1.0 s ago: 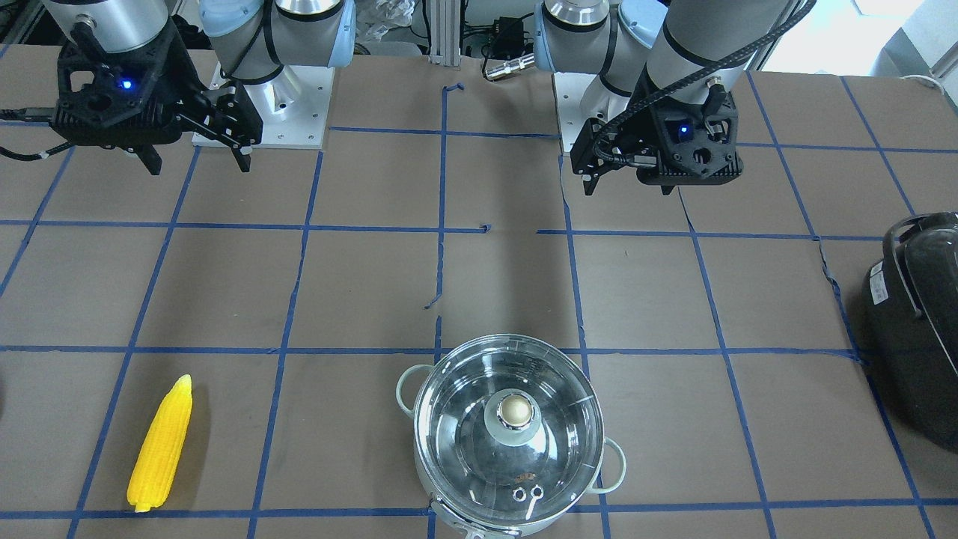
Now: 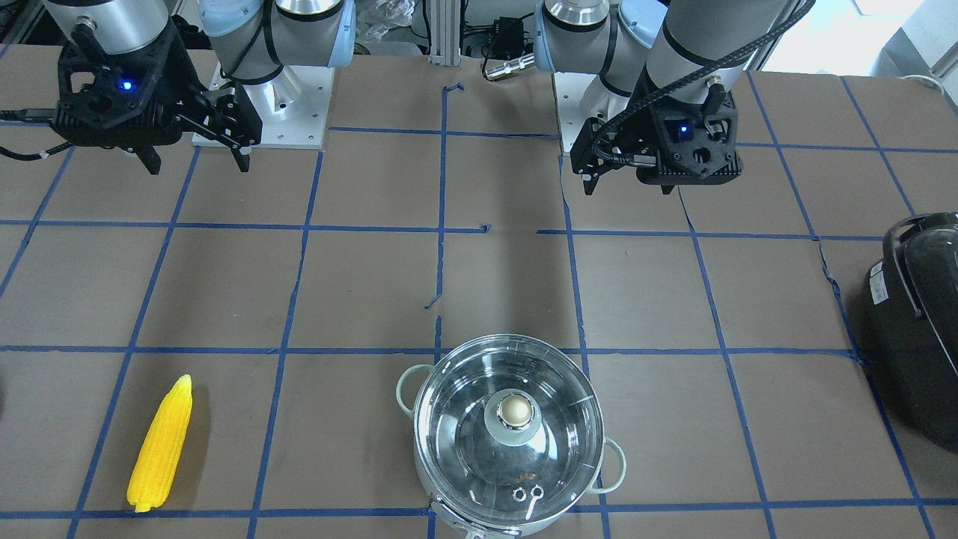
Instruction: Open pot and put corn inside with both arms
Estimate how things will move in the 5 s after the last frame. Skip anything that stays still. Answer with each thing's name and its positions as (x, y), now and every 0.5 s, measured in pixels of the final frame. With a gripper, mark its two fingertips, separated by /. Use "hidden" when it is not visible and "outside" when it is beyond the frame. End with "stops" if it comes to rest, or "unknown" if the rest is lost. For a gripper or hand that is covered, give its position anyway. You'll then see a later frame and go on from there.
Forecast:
glass pot lid with knob: (509, 427) (509, 427) (509, 427) (509, 427) (509, 427) (509, 427) (509, 427) (509, 427) (517, 426) (542, 422) (567, 418)
robot's left gripper: (659, 190)/(589, 191) (668, 201)/(597, 202) (673, 216)/(602, 218) (675, 233)/(602, 236) (667, 293)/(595, 299) (597, 377)/(523, 385) (561, 409)/(490, 413) (550, 409)/(485, 412) (539, 411)/(488, 413) (538, 405)/(500, 406) (643, 391)/(603, 390)
robot's right gripper: (245, 167)/(163, 169) (246, 167)/(164, 169) (245, 167)/(163, 169) (246, 168)/(164, 170) (236, 180)/(154, 180) (214, 251)/(133, 249) (193, 355)/(121, 351) (189, 421)/(122, 418) (198, 439)/(137, 436) (182, 445)/(154, 443) (175, 454)/(144, 453)

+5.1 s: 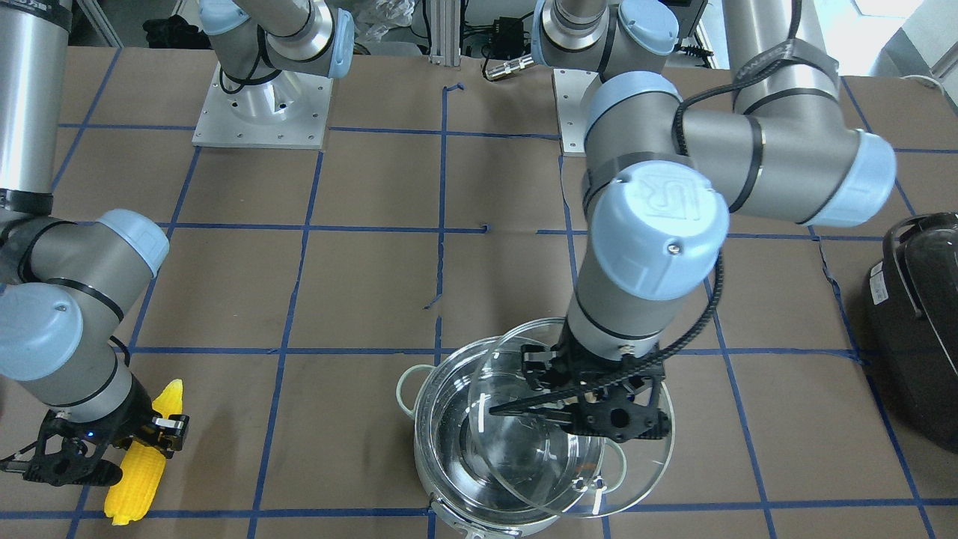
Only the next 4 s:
yellow corn cob: (144, 454) (278, 448) (413, 443) (482, 440) (493, 440) (504, 440) stops
glass pot lid with knob: (570, 418) (636, 392) (703, 366) (732, 352) (728, 350) stops
robot's left gripper: (663, 387)/(623, 387) (751, 346)/(717, 351) (754, 338)/(723, 338) (742, 321)/(714, 318) (745, 335)/(717, 331) (768, 336)/(717, 331) (759, 305)/(693, 298) (662, 226)/(586, 220) (648, 198)/(573, 192)
robot's right gripper: (185, 454)/(153, 452) (328, 437)/(300, 437) (487, 427)/(461, 432) (535, 418)/(500, 428) (540, 405)/(470, 424) (399, 355)/(319, 360) (279, 263)/(201, 258) (246, 195)/(170, 188) (245, 168)/(167, 162)

